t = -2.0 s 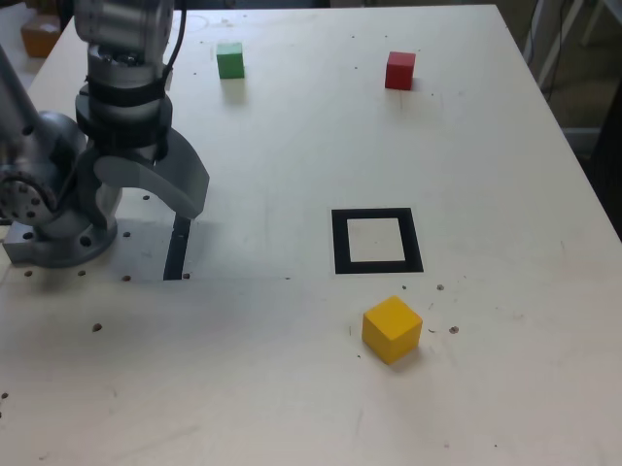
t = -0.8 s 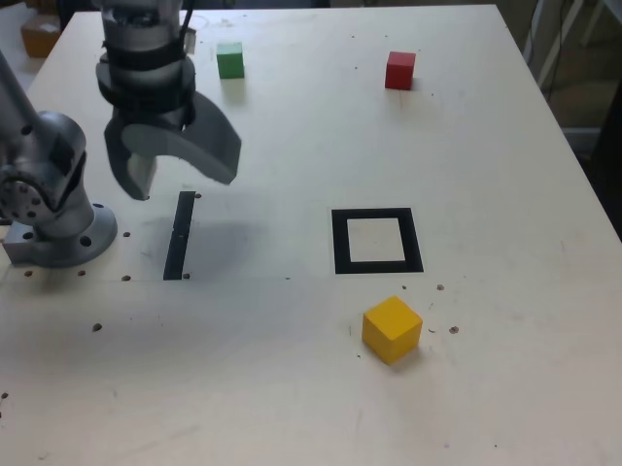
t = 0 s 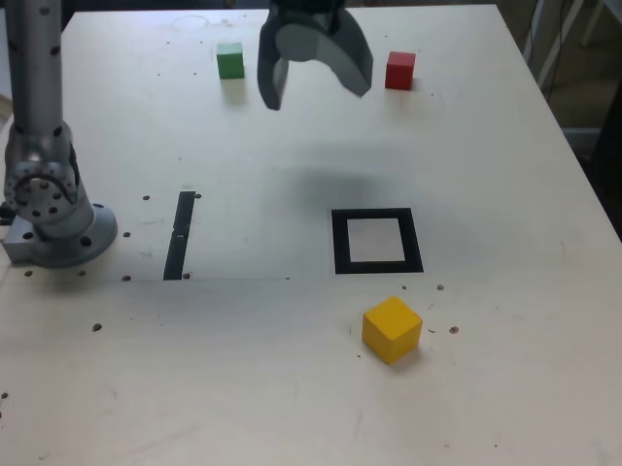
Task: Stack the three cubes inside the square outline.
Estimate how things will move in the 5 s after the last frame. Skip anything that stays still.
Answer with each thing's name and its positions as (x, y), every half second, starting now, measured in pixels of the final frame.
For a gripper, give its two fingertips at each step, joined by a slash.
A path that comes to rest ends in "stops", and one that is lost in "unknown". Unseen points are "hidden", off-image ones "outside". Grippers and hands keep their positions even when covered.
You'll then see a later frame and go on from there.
red cube: (400, 71) (400, 71) (400, 71) (400, 71) (400, 71) (400, 71) (400, 71) (400, 71) (400, 71) (393, 87) (382, 114)
gripper: (364, 114)/(286, 99) (398, 87)/(331, 70) (441, 84)/(379, 69) (460, 53)/(399, 43) (440, 66)/(382, 51) (435, 83)/(383, 70) (426, 88)/(387, 79) (422, 87)/(391, 80) (418, 84)/(396, 80) (436, 54)/(414, 51) (433, 77)/(404, 73)

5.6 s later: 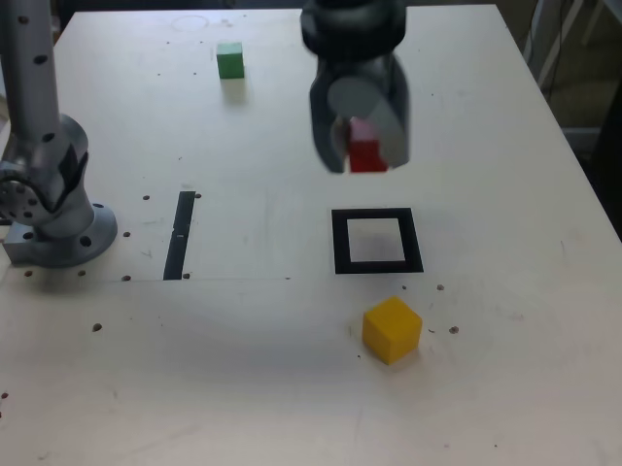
red cube: (367, 146) (330, 207) (362, 217) (369, 225) (368, 230) (367, 229) (367, 229) (367, 229) (367, 229) hidden hidden
gripper: (385, 168)/(354, 167) (346, 226)/(318, 221) (386, 234)/(356, 230) (399, 249)/(355, 242) (424, 242)/(339, 228) (416, 225)/(326, 202) (451, 239)/(361, 189) (433, 324)/(362, 245) (420, 348)/(352, 272) (412, 368)/(350, 292) (416, 373)/(356, 301)

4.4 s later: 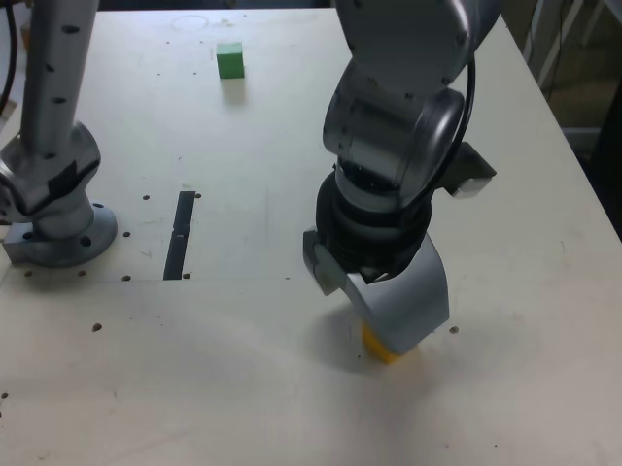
yellow cube: (392, 329) (392, 330) (392, 331) (392, 332) (392, 334) (390, 336) (381, 322) (376, 286) (355, 172) (346, 169) (359, 184)
gripper: (413, 361)/(349, 285) (415, 370)/(355, 300) (422, 382)/(363, 312) (437, 412)/(372, 332) (429, 400)/(376, 336) (402, 359)/(376, 328) (385, 341)/(368, 321) (388, 304)/(370, 284) (367, 181)/(343, 172) (358, 186)/(334, 181) (368, 196)/(344, 192)

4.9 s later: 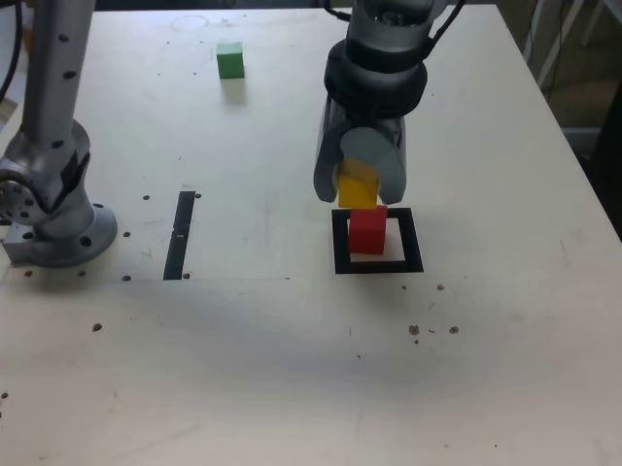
yellow cube: (359, 183) (361, 192) (363, 197) stops
gripper: (367, 196)/(343, 192) (375, 209)/(348, 204) (381, 211)/(349, 205) (405, 213)/(347, 203) (424, 203)/(337, 190) (367, 91)/(278, 86) (308, 24)/(226, 20) outside (258, 22)/(195, 17) (263, 43)/(204, 37) (275, 59)/(218, 54)

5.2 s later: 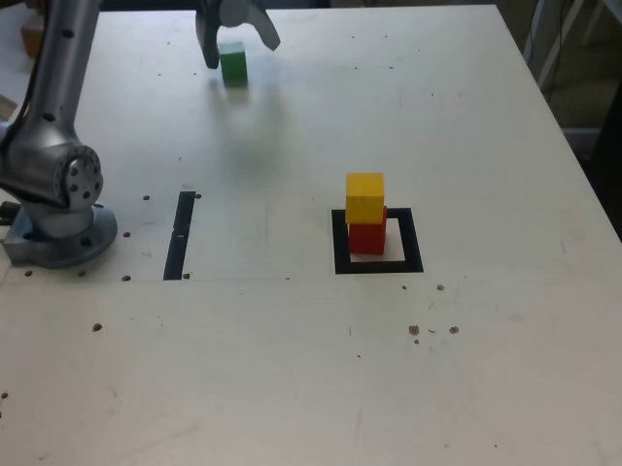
green cube: (233, 61) (233, 61) (234, 61) (232, 63) (259, 18) (299, 21) (338, 63) (345, 92) (352, 120) (358, 144) (359, 153)
gripper: (269, 69)/(217, 64) (250, 73)/(219, 70) (237, 67)/(225, 67) (227, 65)/(226, 65) (256, 13)/(255, 13) (294, 26)/(294, 26) (330, 70)/(330, 70) (340, 104)/(339, 104) (342, 138)/(342, 138) (348, 150)/(346, 149) (355, 158)/(349, 157)

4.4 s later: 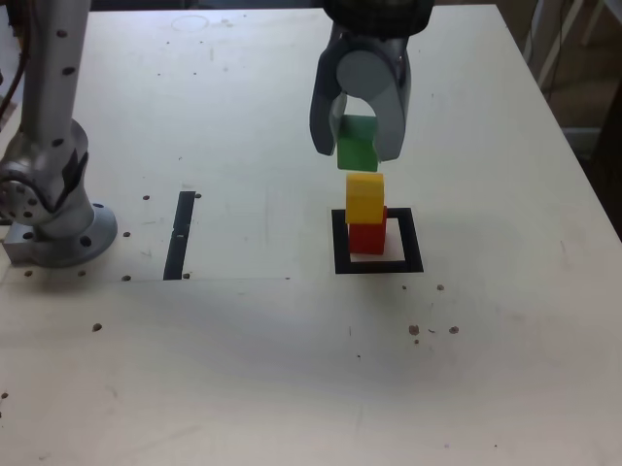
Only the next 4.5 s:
green cube: (358, 143) (359, 151) (361, 160) (363, 166) (366, 168) stops
gripper: (347, 147)/(346, 147) (353, 156)/(348, 155) (361, 172)/(349, 169) (380, 178)/(351, 170) (429, 190)/(349, 166) (432, 169)/(341, 146) (380, 106)/(281, 91) (256, 131)/(163, 107) (198, 189)/(109, 165) (198, 223)/(111, 202)

